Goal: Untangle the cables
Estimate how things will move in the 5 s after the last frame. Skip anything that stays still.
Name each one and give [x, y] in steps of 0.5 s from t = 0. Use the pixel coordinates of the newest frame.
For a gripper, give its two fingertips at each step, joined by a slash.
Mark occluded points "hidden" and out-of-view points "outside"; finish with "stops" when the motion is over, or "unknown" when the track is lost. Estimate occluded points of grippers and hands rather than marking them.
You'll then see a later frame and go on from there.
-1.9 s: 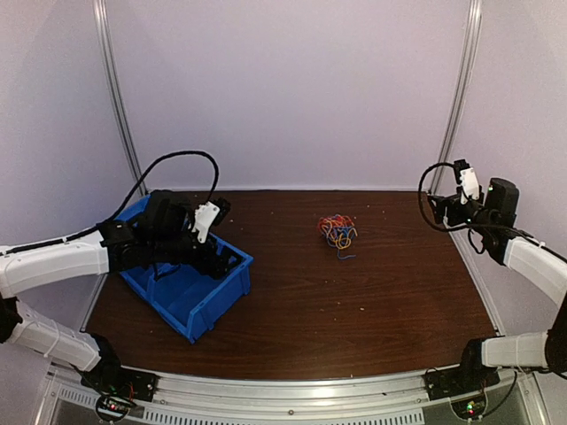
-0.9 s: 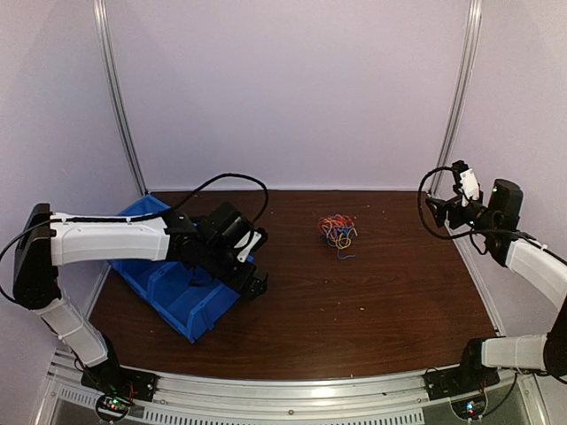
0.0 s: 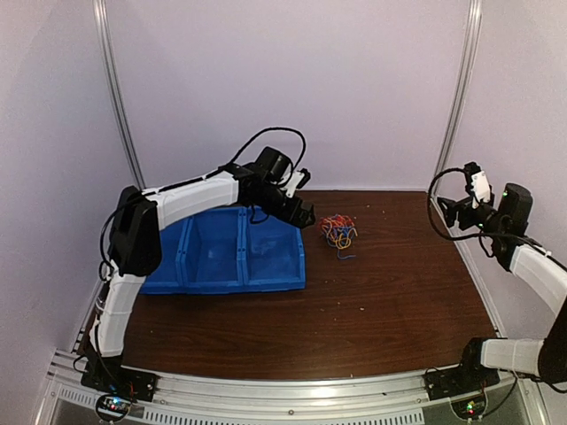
red cable: [335, 224] [335, 224] [335, 224] [335, 224] [335, 232] [337, 268] [316, 319] stops
red cable: [337, 223] [337, 223] [337, 223] [337, 223] [337, 231] [339, 269] [317, 321] stops
yellow cable: [340, 236] [340, 236] [340, 236] [340, 236] [342, 244] [348, 285] [322, 321] stops
blue cable: [338, 238] [338, 238] [338, 238] [339, 238] [340, 247] [344, 287] [330, 327] stops
robot's left gripper: [290, 213]/[315, 224] [259, 186]/[288, 207] [220, 188]/[254, 203] [215, 183]/[250, 198] [215, 182]/[250, 198] [217, 184]/[252, 200] [227, 195]/[258, 213] [272, 285]/[283, 304] [262, 286]/[279, 306] [250, 283]/[271, 300] [257, 286]/[276, 304]
robot's right gripper: [438, 199]/[465, 187] [423, 206]/[445, 195] [361, 201]/[377, 186] [336, 225]/[348, 211] [336, 240]/[341, 234] [345, 280]/[346, 276] [334, 300]/[333, 279] [356, 293]/[356, 277] [341, 298]/[339, 286] [337, 309]/[335, 297] [332, 297]/[332, 297]

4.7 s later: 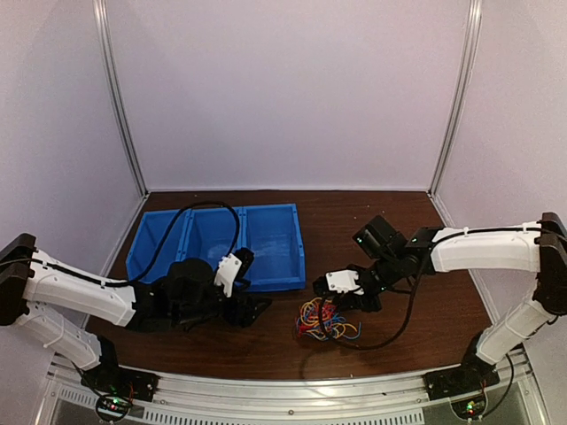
red cable: [316, 319] [315, 314] [315, 297] [321, 282] [315, 287] [315, 287] [315, 286] [315, 290] [315, 273] [291, 259] [294, 252]
red cable: [317, 321] [317, 320] [319, 313] [324, 306] [318, 306] [318, 306] [318, 306] [318, 306] [319, 297] [287, 290] [298, 289]
yellow cable: [322, 321] [323, 321] [327, 320] [332, 318] [327, 318] [327, 318] [327, 318] [327, 318] [326, 314] [285, 308] [294, 307]
blue cable: [330, 327] [330, 326] [331, 323] [334, 319] [330, 321] [330, 321] [330, 321] [330, 320] [330, 314] [289, 308] [298, 309]
robot's left gripper: [250, 283]/[271, 301] [270, 278]/[288, 301] [321, 272]/[327, 282] [316, 260]/[327, 275] [314, 254]/[323, 265] [315, 259]/[323, 268] [306, 260]/[310, 264] [310, 260]/[311, 260] [305, 226]/[305, 227] [298, 204]/[298, 204] [285, 195]/[285, 195]
robot's right gripper: [335, 311]/[334, 304] [321, 272]/[321, 272] [316, 244]/[316, 244] [332, 230]/[332, 230] [333, 229]/[333, 229] [336, 228]/[336, 227] [336, 225]/[336, 225] [338, 233]/[336, 219] [336, 295]/[333, 270] [315, 302]/[315, 280] [292, 285]/[292, 278]

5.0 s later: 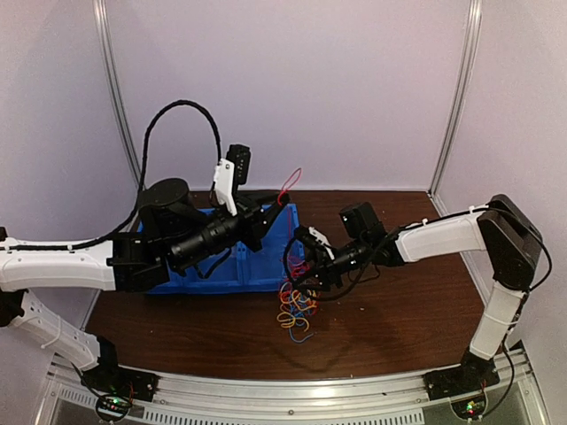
red cable: [294, 251] [281, 229] [261, 183] [241, 150] [246, 173] [264, 257] [257, 259] [248, 252] [248, 223] [253, 194] [256, 191]
red cable: [298, 289] [299, 283] [314, 271] [336, 263] [352, 263] [328, 272] [327, 275] [329, 277] [351, 269] [379, 259] [394, 256]
yellow cable: [294, 307] [296, 305] [312, 289] [333, 271] [346, 268] [328, 280] [327, 281] [328, 280] [350, 272] [380, 263] [397, 265]
blue cable: [298, 309] [297, 306] [309, 296] [333, 280] [349, 279] [336, 278] [338, 281] [341, 284] [362, 278] [390, 270] [407, 271]
robot's left gripper: [286, 196]/[286, 196] [256, 140]/[257, 140] [216, 98]/[216, 98] [142, 18]/[142, 18] [140, 39]/[140, 39] [223, 189]/[224, 189] [189, 183]/[189, 183] [177, 180]/[177, 180] [140, 142]/[140, 142] [130, 134]/[130, 134] [113, 118]/[114, 118]
robot's right gripper: [294, 287]/[293, 276] [305, 293]/[305, 293] [319, 274]/[319, 274] [357, 265]/[357, 264] [377, 254]/[378, 253] [350, 278]/[350, 254] [329, 290]/[323, 253] [325, 289]/[321, 265] [357, 270]/[357, 269] [379, 256]/[379, 255] [396, 260]/[397, 259]

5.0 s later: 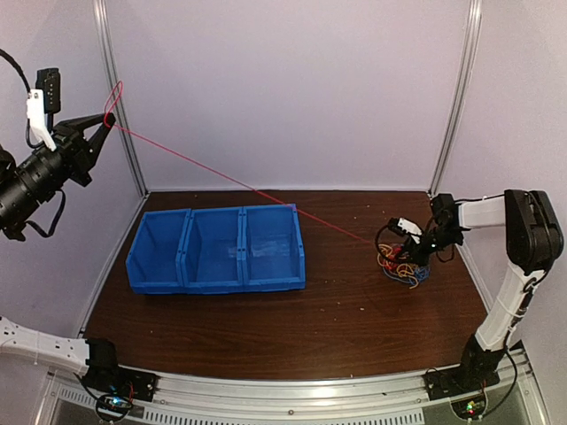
red cable: [256, 190] [249, 174] [232, 173] [214, 172] [248, 227] [284, 282] [286, 285] [293, 271] [299, 265] [306, 269] [313, 271]
red cable: [395, 256] [394, 253] [402, 249] [410, 244] [414, 252] [416, 261] [415, 261] [388, 266] [329, 283] [321, 286] [321, 286]
yellow cable: [398, 265] [396, 261] [403, 257] [410, 252] [416, 260] [421, 269] [419, 269] [393, 274] [339, 290] [330, 293] [330, 293]
blue cable: [408, 271] [408, 270] [415, 267] [422, 264] [427, 268] [431, 273] [430, 273] [404, 278] [347, 295] [338, 297] [338, 297]
robot's left gripper: [110, 114]/[110, 114] [102, 88]/[103, 88] [23, 51]/[23, 50] [35, 51]/[35, 51] [163, 128]/[164, 128] [205, 213]/[205, 213] [197, 229]/[197, 229] [233, 244]/[233, 244] [267, 233]/[267, 233] [295, 216]/[295, 216] [315, 229]/[315, 229]
robot's right gripper: [397, 260]/[397, 258] [396, 257]/[398, 254] [412, 258]/[412, 257] [421, 251]/[422, 250] [423, 253]/[432, 242] [378, 278]/[380, 261] [354, 283]/[354, 282] [328, 224]/[328, 223] [331, 240]/[331, 240] [326, 246]/[326, 246] [326, 245]/[326, 245]

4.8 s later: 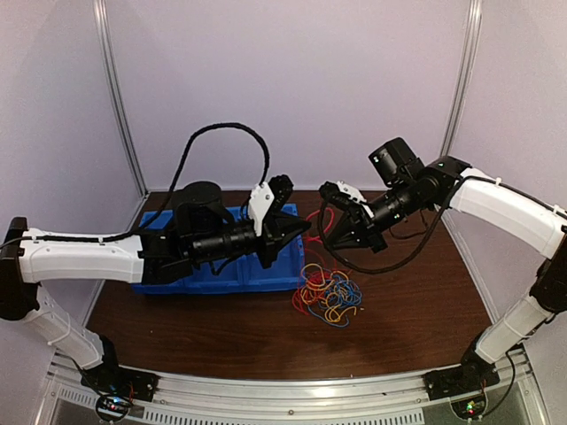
red cable: [312, 269] [315, 276] [313, 277] [311, 277] [305, 279] [299, 296] [299, 296] [298, 295] [293, 291] [281, 280] [229, 224]
red cable: [321, 286] [321, 286] [321, 286] [321, 286] [321, 286] [321, 286] [321, 286] [321, 286] [320, 287] [318, 287] [332, 275]
yellow cable: [330, 293] [330, 293] [330, 293] [330, 293] [330, 293] [330, 296] [330, 296] [330, 296] [329, 297] [326, 296] [335, 282]
blue cable: [338, 297] [338, 297] [338, 297] [338, 297] [338, 297] [338, 297] [338, 297] [338, 297] [338, 300] [338, 303] [352, 292]
robot's left gripper: [309, 224]/[309, 224] [318, 243]/[319, 245] [314, 240]/[315, 242] [304, 244]/[305, 245] [302, 245]/[303, 247] [302, 247]/[302, 247] [285, 252]/[293, 269] [299, 259]/[299, 260] [261, 247]/[262, 247] [237, 237]/[237, 238] [201, 132]/[202, 132]
robot's right gripper: [327, 248]/[327, 247] [327, 245]/[327, 245] [328, 247]/[327, 247] [325, 248]/[325, 248] [326, 251]/[326, 250] [325, 258]/[325, 258] [323, 265]/[323, 265] [322, 271]/[322, 270] [335, 292]/[330, 268] [323, 300]/[322, 276] [336, 280]/[337, 278]

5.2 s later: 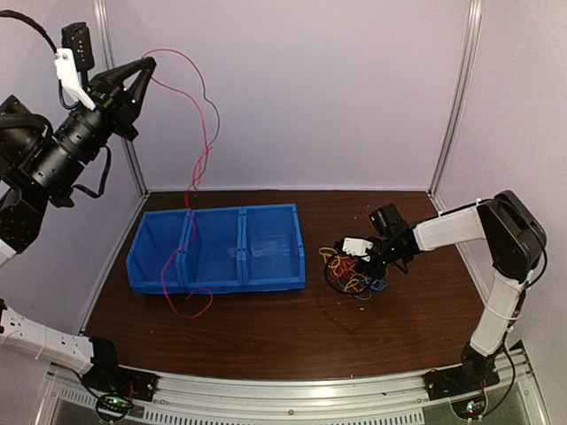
red cable: [189, 182] [168, 158] [202, 154] [148, 146] [128, 141] [128, 159] [156, 199] [163, 236] [163, 251] [161, 257] [160, 260]
red cable: [345, 265] [360, 258] stops
yellow cable: [345, 270] [362, 265] stops
blue cable: [364, 282] [380, 275] stops
robot's left gripper: [154, 61]/[154, 61] [156, 32]/[156, 32] [152, 33]/[152, 33] [107, 3]/[107, 3] outside [110, 33]/[110, 33] [133, 125]/[134, 125] [139, 179]/[139, 179] [146, 216]/[146, 216] [159, 241]/[159, 241] [143, 221]/[166, 223]
robot's right gripper: [359, 267]/[359, 266] [374, 267]/[379, 252] [376, 248]/[383, 225] [375, 265]/[383, 243] [374, 266]/[382, 243] [374, 268]/[382, 245] [373, 271]/[381, 248] [372, 279]/[379, 257] stops

